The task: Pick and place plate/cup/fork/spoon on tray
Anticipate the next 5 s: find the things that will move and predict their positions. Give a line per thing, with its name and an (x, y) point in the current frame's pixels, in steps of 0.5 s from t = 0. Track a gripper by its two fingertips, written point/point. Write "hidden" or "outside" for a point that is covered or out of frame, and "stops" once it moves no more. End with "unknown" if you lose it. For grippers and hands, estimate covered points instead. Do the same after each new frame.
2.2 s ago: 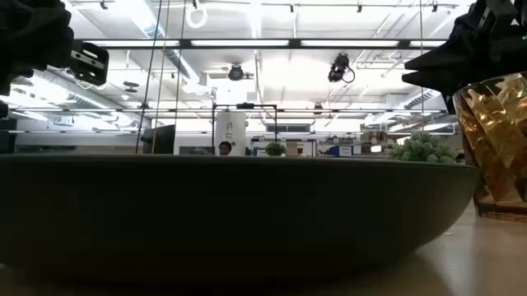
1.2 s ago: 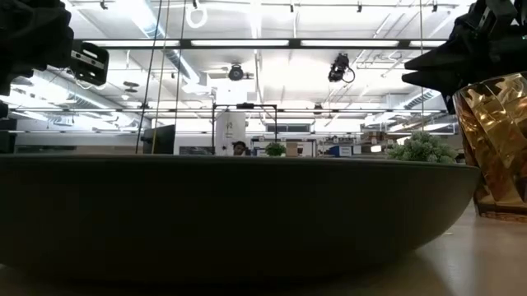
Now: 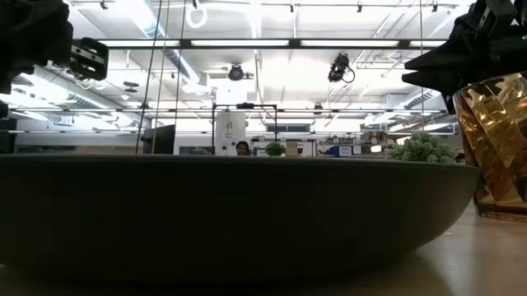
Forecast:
gold faceted cup: (507, 146) (507, 146) (507, 146) (507, 146) (507, 146) (507, 146) (507, 146) (507, 146) (507, 146) (505, 145) (458, 135)
robot's left gripper: (64, 10)/(62, 9) (78, 5)/(76, 4) outside outside (120, 9)/(119, 8) (136, 36)/(132, 30) (140, 49)/(138, 43) (141, 58)/(138, 52) stops
robot's right gripper: (403, 69)/(401, 80) (403, 69)/(401, 80) (403, 70)/(401, 81) (396, 53)/(395, 64) (421, 72)/(416, 80) (430, 67)/(417, 78) (425, 75)/(405, 90) (480, 83)/(455, 95) (490, 111)/(463, 117) (471, 120)/(464, 122) (453, 110)/(452, 111)

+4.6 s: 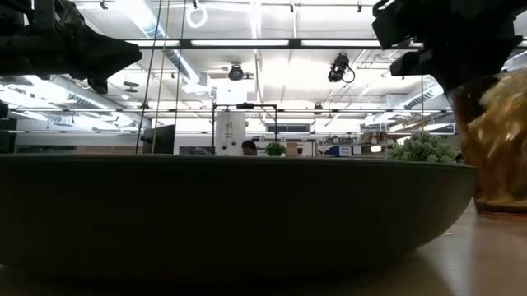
gold faceted cup: (503, 144) (446, 133) (394, 129) (364, 149) (354, 161) stops
robot's left gripper: (141, 57)/(138, 52) (141, 57)/(138, 52) (141, 57)/(138, 52) (141, 57)/(138, 51) (141, 57)/(138, 51) (141, 57)/(138, 51) (141, 57)/(138, 51) (141, 57)/(138, 51) (141, 57)/(138, 51) (141, 55)/(138, 47) (131, 67)/(125, 58)
robot's right gripper: (471, 120)/(467, 121) (440, 101)/(440, 101) (373, 113)/(373, 114) (366, 132)/(366, 132) (354, 149)/(354, 149) (359, 150)/(361, 150) (357, 135)/(360, 135) (338, 111)/(341, 113) (294, 91)/(296, 95) (287, 87)/(288, 94) (300, 109)/(301, 117)

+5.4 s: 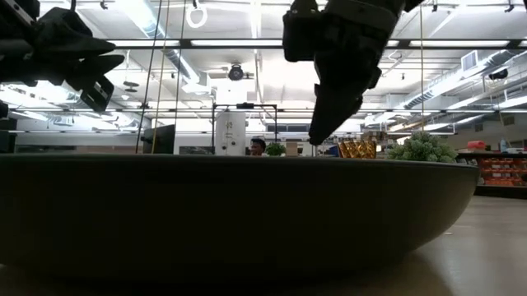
dark green plate: (222, 220) (222, 220) (222, 220) (229, 219) (247, 217) (265, 215) (298, 216) (315, 179) (309, 134) (320, 164) (325, 176)
robot's left gripper: (121, 61)/(114, 51) (122, 54)/(114, 44) (121, 54)/(113, 44) (128, 62)/(121, 53) (129, 75)/(123, 66) (129, 76)/(123, 67) (129, 76)/(124, 67) (132, 78)/(126, 69) (134, 79)/(129, 71) (135, 84)/(130, 76) (135, 86)/(130, 78)
robot's right gripper: (314, 136)/(315, 143) (333, 138)/(334, 144) (373, 136)/(374, 141) (346, 143)/(353, 154) (345, 178)/(355, 183) (350, 203)/(355, 205) (341, 192)/(341, 192) (333, 140)/(333, 140) (304, 125)/(304, 125) (298, 154)/(298, 154) (299, 163)/(297, 164)

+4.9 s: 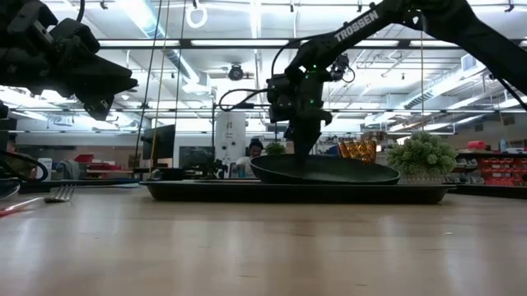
red-handled fork: (31, 201) (31, 201) (31, 201) (31, 201) (31, 201) (31, 201) (31, 201) (45, 160) (115, 169) (184, 179) (226, 185)
robot's left gripper: (135, 85)/(130, 77) (131, 101)/(126, 88) (122, 125)/(123, 115) (101, 145)/(110, 138) (51, 171)/(67, 171) (25, 195)/(46, 197) (35, 201)/(39, 201) (69, 156)/(70, 156) (179, 129)/(181, 129) (225, 176)/(226, 176) (226, 187)/(229, 186)
robot's right gripper: (298, 163)/(297, 164) (296, 151)/(295, 152) (251, 119)/(253, 119) (257, 109)/(258, 108) (278, 104)/(278, 103) (278, 102)/(278, 102) (278, 100)/(277, 100) (278, 99)/(277, 100) (276, 86)/(273, 89) (278, 90)/(275, 93) (279, 91)/(276, 94)

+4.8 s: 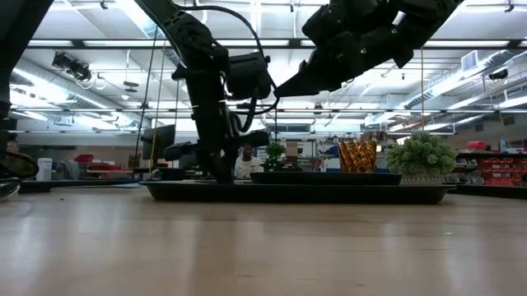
wooden-handled spoon: (4, 192) (4, 192) (4, 192) (4, 192) (6, 193) (11, 194) (18, 191) (33, 193) (45, 197) stops
robot's left gripper: (228, 187)/(229, 186) (220, 186)/(230, 185) (175, 147)/(187, 146) (29, 143)/(47, 147) outside outside outside outside (41, 173)/(64, 173) (48, 191)/(66, 194) (46, 206)/(52, 206)

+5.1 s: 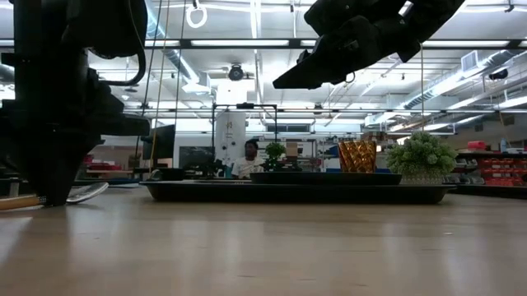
wooden-handled spoon: (44, 198) (54, 165) (164, 162) (196, 172) (200, 182) stops
robot's left gripper: (47, 205)/(51, 206) (76, 162)/(80, 163) (184, 151)/(187, 150) (201, 168)/(204, 167) (200, 179)/(203, 178) (200, 173)/(209, 171) (220, 128)/(226, 125) (267, 47)/(266, 42) (226, 32)/(225, 28) (187, 19)/(186, 13) (152, 4)/outside
robot's right gripper: (280, 81)/(275, 84) (279, 78)/(274, 82) (277, 74)/(272, 78) (277, 74)/(272, 77) (277, 75)/(273, 79) (280, 79)/(275, 83) (298, 77)/(293, 82) (338, 96)/(333, 102) (364, 83)/(361, 90) (379, 82)/(375, 91) (383, 77)/(380, 86)

